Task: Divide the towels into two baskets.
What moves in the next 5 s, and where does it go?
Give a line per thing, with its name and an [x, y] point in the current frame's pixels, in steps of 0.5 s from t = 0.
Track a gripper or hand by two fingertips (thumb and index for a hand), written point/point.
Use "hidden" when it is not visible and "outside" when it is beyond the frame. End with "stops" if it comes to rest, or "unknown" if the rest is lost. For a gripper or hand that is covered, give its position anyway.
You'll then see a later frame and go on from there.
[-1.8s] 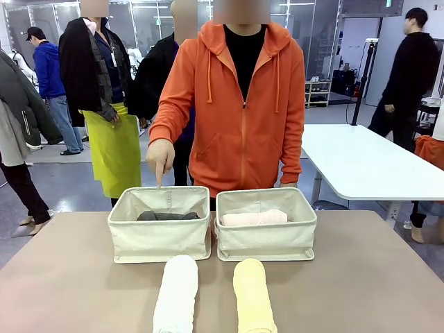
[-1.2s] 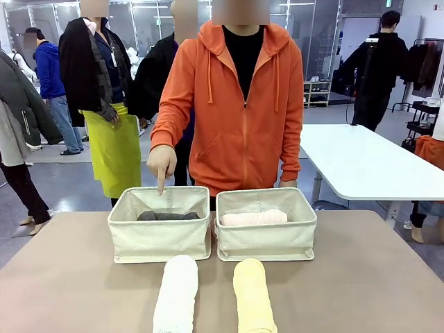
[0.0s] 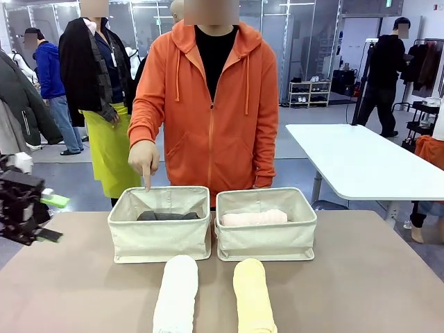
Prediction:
rolled white towel: [176, 297] [176, 297] [176, 297] [176, 297] [177, 298] [178, 298] [178, 296] [175, 283] [161, 272] [147, 262] [152, 212]
hand on the left: [153, 173]/[148, 191] [155, 174]/[149, 193] [157, 175]/[151, 194] [159, 175]/[152, 194] [159, 177]/[152, 196] [158, 179]/[151, 198] [159, 179]/[152, 198] [159, 179]/[153, 198] [160, 179]/[153, 197] stops
robot's left gripper: [61, 205]/[57, 237] [127, 222]/[108, 245] [165, 260]/[138, 272] [177, 273]/[147, 282] [186, 280]/[154, 289] [190, 299]/[164, 306] [186, 300]/[175, 303] [185, 280]/[173, 281] [156, 256]/[146, 253] [157, 261]/[147, 257] [157, 203]/[153, 193]

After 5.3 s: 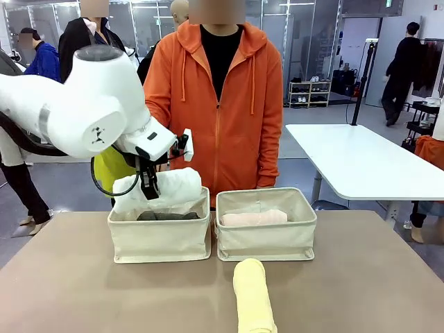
rolled white towel: [157, 191] [154, 204] hidden hidden hidden hidden hidden hidden hidden hidden hidden
hand on the left: [163, 176]/[155, 195] [163, 173]/[155, 191] [167, 183]/[160, 196] [171, 192]/[165, 202] [173, 194]/[167, 205] outside outside outside outside [171, 194]/[165, 205] [175, 191]/[169, 201]
robot's left gripper: [157, 193]/[157, 183] [153, 206]/[154, 196] [155, 212]/[157, 193] [158, 209]/[160, 187] [158, 211]/[160, 187] [159, 211]/[161, 187] [159, 211]/[161, 187] [142, 192]/[140, 180] [32, 170]/[43, 176] outside outside

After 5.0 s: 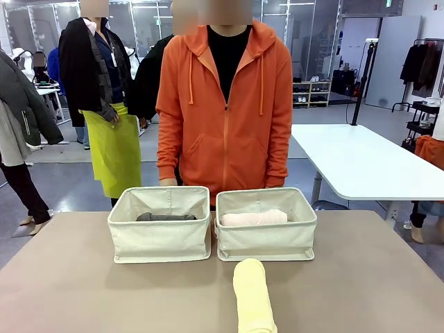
hand on the left: [175, 191]/[169, 201] [168, 178]/[161, 193] [167, 176]/[159, 192] [165, 174]/[157, 191] stops
hand on the right: [266, 199]/[271, 209] [278, 197]/[283, 207] [282, 193]/[287, 204] [276, 195]/[281, 206] [269, 197]/[274, 207] [262, 197]/[267, 207] [256, 198]/[261, 207] stops
robot's right gripper: outside outside outside [424, 226]/[429, 201] [344, 258]/[334, 239] [323, 253]/[305, 237] [293, 271]/[269, 260] [282, 285]/[257, 278] [269, 291]/[242, 286] [259, 303]/[233, 301] [250, 303]/[235, 304]

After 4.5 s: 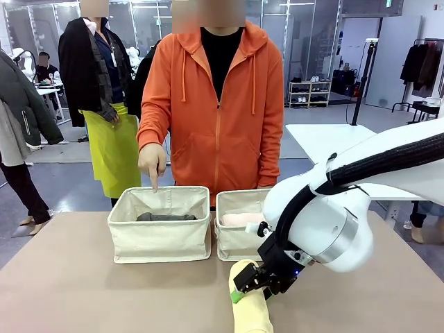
rolled yellow towel: [250, 302] [249, 300] [248, 298] [248, 278] [248, 268] [249, 266] [230, 243] [186, 200] [163, 198] [162, 198] [162, 203]
robot's right gripper: [259, 303]/[233, 301] [250, 303]/[235, 304] [251, 299]/[235, 299] [249, 269]/[234, 274] [249, 256]/[234, 261] [245, 258]/[236, 262] [236, 234]/[228, 241] [183, 196]/[181, 205] [159, 190]/[161, 200] [157, 186]/[159, 200] [158, 184]/[160, 203]

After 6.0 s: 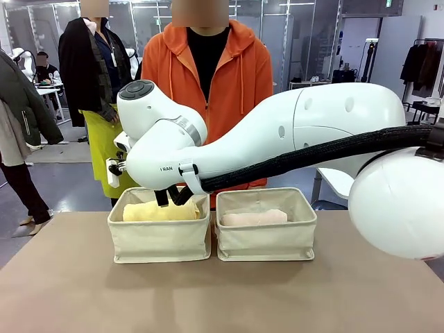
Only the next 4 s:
robot's right gripper: [161, 178]/[164, 202] [161, 178]/[164, 202] [161, 178]/[164, 202] [182, 154]/[178, 177] [254, 169]/[235, 176] [305, 192]/[292, 170] [386, 194]/[382, 161] outside outside

